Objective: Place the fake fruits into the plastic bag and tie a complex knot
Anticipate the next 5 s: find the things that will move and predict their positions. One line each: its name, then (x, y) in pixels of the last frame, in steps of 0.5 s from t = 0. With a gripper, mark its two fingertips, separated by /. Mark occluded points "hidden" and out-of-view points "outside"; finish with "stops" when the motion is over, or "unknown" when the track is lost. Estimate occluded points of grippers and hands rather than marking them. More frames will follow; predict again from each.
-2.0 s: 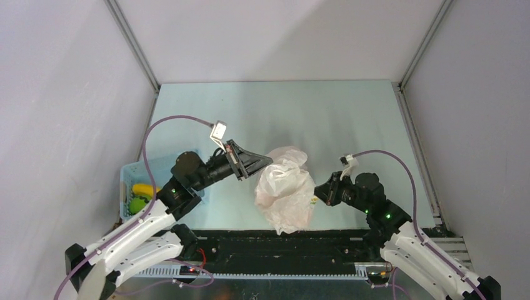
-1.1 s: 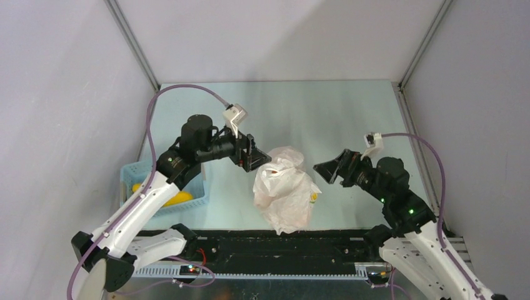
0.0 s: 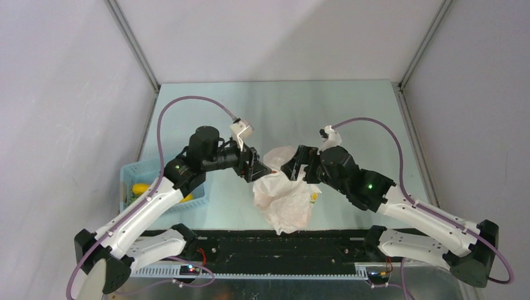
robot's left gripper: (260, 157)/(271, 170) (266, 164)/(268, 166) (263, 166)/(263, 167) (256, 168)/(267, 175) (249, 174)/(263, 174) (257, 184)/(270, 184) (260, 190)/(276, 193) (257, 176)/(273, 184) (259, 179)/(274, 187) stops
robot's right gripper: (282, 167)/(304, 168) (280, 175)/(300, 175) (278, 186)/(296, 186) (283, 183)/(289, 182) (284, 186)/(284, 186) (285, 187)/(285, 187) (288, 189)/(288, 189) (291, 188)/(291, 188) (292, 183)/(305, 176) (283, 189)/(296, 181) (279, 185)/(289, 179)

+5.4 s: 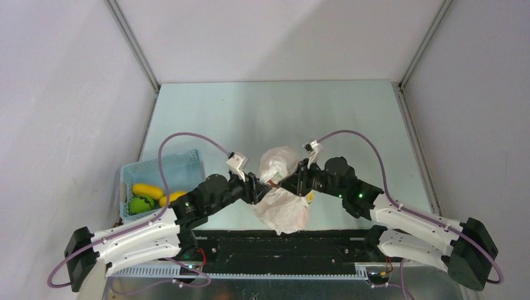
translucent pinkish plastic bag: (282, 191) (282, 191) (284, 196) (287, 202) (289, 206) (286, 207) stops
robot's left gripper: (262, 180)/(271, 186) (254, 177)/(262, 182) (264, 180)/(269, 184) (280, 179)/(284, 184) (283, 178)/(287, 187) (274, 187)/(275, 202) (255, 176)/(265, 187) (259, 188)/(266, 192) (265, 187)/(271, 190) stops

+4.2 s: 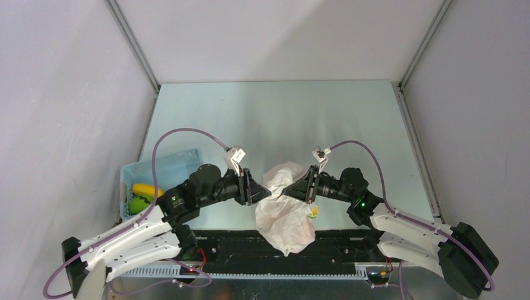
translucent pinkish plastic bag: (285, 209) (285, 209) (285, 209) (285, 209) (285, 209) (285, 209) (285, 209) (284, 209) (284, 209) (283, 197) (282, 183)
robot's left gripper: (265, 189)/(271, 192) (264, 192)/(270, 195) (263, 187)/(268, 189) (264, 188)/(268, 190) (265, 189)/(265, 189) (265, 187)/(265, 187) (263, 189)/(263, 189) (263, 189)/(263, 189) (263, 189)/(263, 189) (249, 177)/(249, 177) (236, 157)/(236, 157)
robot's right gripper: (282, 190)/(282, 190) (281, 190)/(281, 190) (280, 191)/(280, 191) (280, 190)/(280, 190) (286, 188)/(293, 181) (313, 197)/(322, 190) (308, 217)/(315, 210) (306, 207)/(311, 203) (301, 204)/(303, 202) (315, 186)/(315, 186) (323, 159)/(323, 159)

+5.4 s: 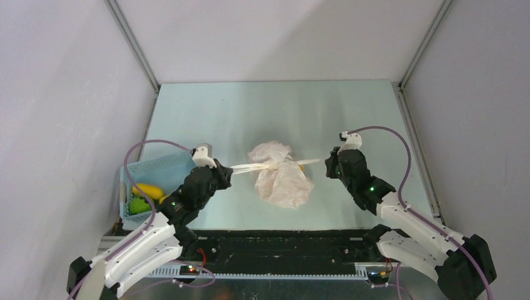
translucent pinkish plastic bag: (281, 174) (282, 173) (282, 173) (282, 173) (287, 164) (289, 167) stops
robot's left gripper: (230, 168)/(230, 168) (228, 158)/(249, 165) (236, 164)/(253, 181) (240, 169)/(251, 179) (252, 167)/(252, 167) (259, 184)/(259, 184) (261, 179)/(261, 179) (256, 182)/(260, 183) (244, 166)/(263, 174) (215, 148)/(236, 148) (170, 137)/(195, 130)
robot's right gripper: (328, 160)/(328, 160) (322, 156)/(338, 159) (306, 156)/(319, 166) (302, 152)/(309, 157) (309, 137)/(309, 137) (320, 149)/(320, 149) (325, 143)/(325, 143) (324, 143)/(325, 143) (311, 135)/(330, 131) (329, 134)/(348, 136) (359, 126)/(379, 131)

